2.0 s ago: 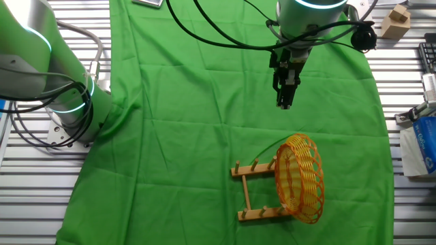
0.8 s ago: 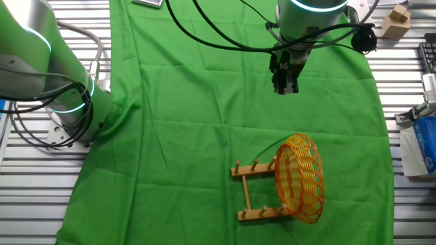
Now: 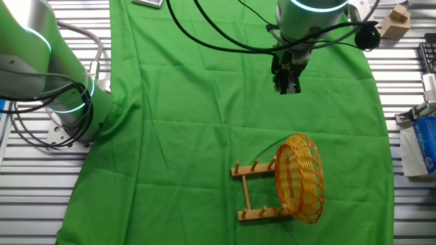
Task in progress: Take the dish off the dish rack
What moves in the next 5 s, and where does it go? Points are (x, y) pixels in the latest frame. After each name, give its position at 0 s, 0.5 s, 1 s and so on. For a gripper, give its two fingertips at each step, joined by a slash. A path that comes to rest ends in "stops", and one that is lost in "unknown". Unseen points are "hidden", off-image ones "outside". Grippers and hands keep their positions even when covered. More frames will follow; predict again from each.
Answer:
gripper: (278, 89)/(278, 89) (278, 89)/(278, 89) (278, 89)/(278, 89) (286, 96)/(286, 96) (305, 109)/(305, 109) (309, 113)/(309, 113) (305, 113)/(305, 113) (301, 113)/(303, 116) (296, 109)/(305, 120) (296, 105)/(306, 117) (295, 105)/(305, 116)

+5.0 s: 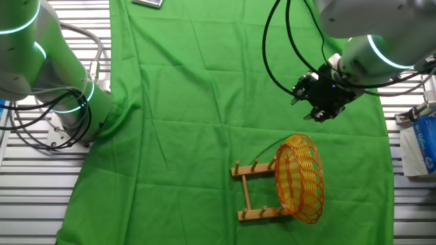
gripper: (295, 105)/(305, 116) (294, 105)/(304, 117) (294, 106)/(304, 117) (292, 106)/(303, 117) (292, 106)/(302, 117) (292, 106)/(301, 117) (292, 106)/(302, 117) (288, 106)/(304, 122) (286, 111)/(311, 131) (289, 123)/(317, 139) (287, 138)/(315, 152)

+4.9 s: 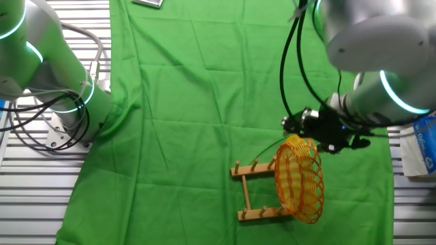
gripper: (287, 135)/(315, 150) (286, 146)/(315, 159) (284, 156)/(314, 168) (283, 160)/(313, 172) (282, 159)/(313, 173) (280, 157)/(317, 173) (281, 156)/(318, 175) (280, 156)/(317, 174) (280, 161)/(319, 174) (281, 168)/(319, 176) (284, 170)/(313, 176)

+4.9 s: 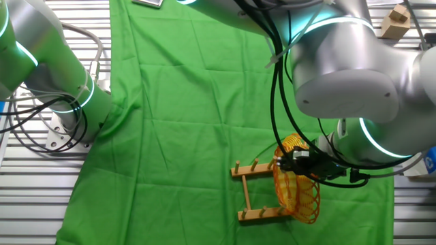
gripper: (284, 170)/(314, 176) (288, 171)/(307, 176) (288, 171)/(307, 176) (288, 171)/(307, 176) (288, 171)/(307, 176) (288, 171)/(307, 176) (291, 172)/(302, 175) (294, 173)/(299, 175) (295, 172)/(299, 173) (294, 168)/(298, 170) (295, 166)/(299, 168)

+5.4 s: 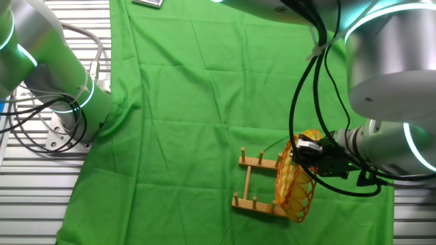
yellow and orange woven basket dish: (298, 176) (297, 174) (296, 172) (297, 167) (302, 161) (310, 152) (311, 144) (311, 136) (312, 132) stops
gripper: (294, 163)/(298, 165) (293, 162)/(297, 164) (292, 157)/(296, 160) (294, 150)/(298, 153) (303, 143)/(307, 147) (312, 133)/(316, 137) (314, 121)/(318, 125) (316, 112)/(319, 116) stops

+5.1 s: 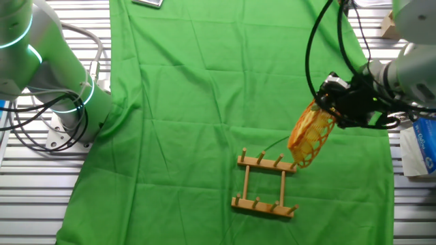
yellow and orange woven basket dish: (313, 131) (307, 118) (305, 106) (305, 101) (306, 102) (305, 92) (304, 82) (302, 75) stops
gripper: (315, 110)/(319, 113) (310, 96)/(314, 100) (310, 81)/(313, 84) (310, 79)/(313, 83) (309, 80)/(312, 83) (309, 72)/(312, 75) (310, 63)/(312, 66) (307, 57)/(310, 60) stops

